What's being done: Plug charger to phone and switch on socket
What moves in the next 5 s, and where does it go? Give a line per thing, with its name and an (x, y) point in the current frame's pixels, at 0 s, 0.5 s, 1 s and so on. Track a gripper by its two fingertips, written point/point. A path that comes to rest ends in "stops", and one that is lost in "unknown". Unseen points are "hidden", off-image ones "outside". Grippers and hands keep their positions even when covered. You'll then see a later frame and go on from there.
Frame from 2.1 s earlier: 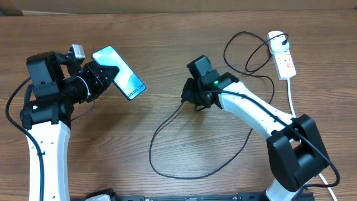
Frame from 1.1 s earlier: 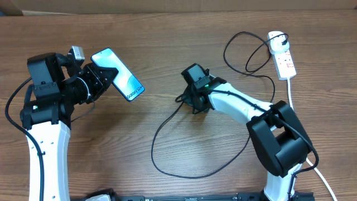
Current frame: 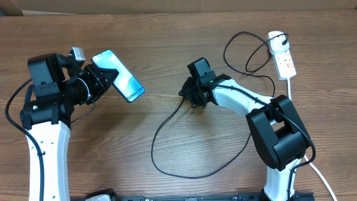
Galaxy smartphone: (118, 76) (118, 69) (117, 61) (110, 58) (122, 62) (135, 66) (137, 68) (138, 69) stops
robot's left gripper: (115, 74)/(115, 73) (115, 74)/(115, 74) (115, 60)/(115, 60) (104, 57)/(104, 56) (127, 60)/(127, 60) (134, 63)/(134, 63) (134, 63)/(134, 63) (135, 66)/(135, 66) stops
robot's right gripper: (185, 94)/(188, 96) (186, 95)/(186, 95) (176, 94)/(176, 94) (165, 116)/(165, 116) (157, 118)/(157, 118) (155, 114)/(155, 114) (154, 112)/(154, 112) (154, 112)/(154, 112) (152, 109)/(152, 109) stops

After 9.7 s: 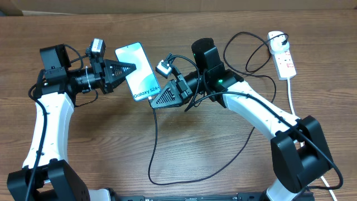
Galaxy smartphone: (138, 71) (138, 71) (138, 71) (138, 72) (138, 72) (138, 72) (138, 71) (138, 69) (135, 67) (127, 78) (129, 101)
robot's left gripper: (135, 68)/(135, 68) (135, 68)/(135, 68) (135, 68)/(135, 68) (136, 68)/(136, 68) (136, 68)/(136, 68) (136, 68)/(136, 68) (136, 68)/(136, 68) (136, 68)/(136, 68) (135, 66)/(135, 66) (121, 74)/(121, 74) (125, 98)/(125, 98)
robot's right gripper: (153, 106)/(153, 106) (153, 106)/(153, 106) (153, 107)/(153, 107) (152, 108)/(152, 108) (152, 108)/(152, 108) (152, 107)/(152, 107) (155, 103)/(155, 103) (156, 102)/(156, 102) (157, 98)/(157, 98) (170, 99)/(170, 99) (200, 97)/(200, 97)

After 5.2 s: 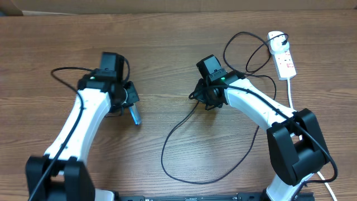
Galaxy smartphone: (133, 111) (136, 118) (136, 117) (136, 118) (137, 117) (139, 117) (142, 116) (137, 76) (148, 67) (155, 64) (154, 59)
robot's left gripper: (129, 101)/(129, 101) (132, 107)/(132, 107) (132, 109)/(134, 109) (133, 110)/(133, 110) (135, 109)/(135, 109) (136, 109)/(136, 109) (138, 109)/(138, 109) (145, 72)/(145, 72) (148, 60)/(148, 60) (159, 61)/(159, 61) (158, 54)/(158, 54)
robot's right gripper: (203, 97)/(203, 97) (204, 98)/(204, 98) (204, 98)/(204, 99) (203, 99)/(207, 100) (201, 101)/(205, 103) (199, 99)/(201, 100) (196, 99)/(196, 99) (184, 109)/(184, 109) (174, 118)/(174, 118) (170, 110)/(170, 110) (166, 100)/(166, 100)

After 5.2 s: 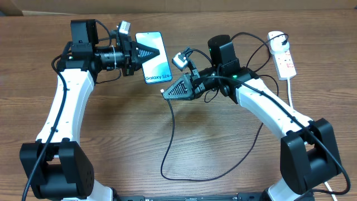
Galaxy smartphone: (154, 58) (142, 65) (137, 70) (136, 71) (136, 72) (136, 72) (136, 73) (136, 73) (136, 73) (136, 73) (139, 67)
robot's left gripper: (158, 54)/(158, 53) (145, 60)/(145, 60) (137, 69)/(137, 69) stops
robot's right gripper: (165, 97)/(165, 97) (191, 100)/(191, 100) (212, 99)/(212, 99) (207, 97)/(213, 101) (205, 101)/(207, 102) (205, 99)/(207, 101) (206, 98)/(209, 100) (206, 97)/(211, 100) (205, 96)/(212, 100) (207, 97)/(212, 99) (208, 98)/(210, 99)

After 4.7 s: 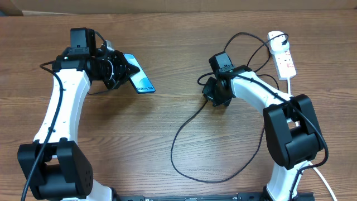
Galaxy smartphone: (136, 73) (141, 62) (146, 51) (155, 48) (164, 44) (168, 41) (170, 40) stops
black charger cable: (230, 109) (230, 110) (229, 111) (229, 109) (229, 107) (228, 105) (227, 103) stops
robot's left gripper: (137, 71)/(137, 71) (137, 71)/(137, 71) (151, 46)/(151, 46) (167, 48)/(167, 47) (173, 45)/(173, 44) (173, 35)/(173, 35) (174, 36)/(174, 36) (175, 36)/(175, 36) stops
robot's right gripper: (208, 97)/(211, 99) (208, 99)/(208, 99) (198, 100)/(198, 100) (186, 103)/(186, 103) (185, 98)/(185, 98) (182, 87)/(182, 87) (181, 80)/(181, 80) stops

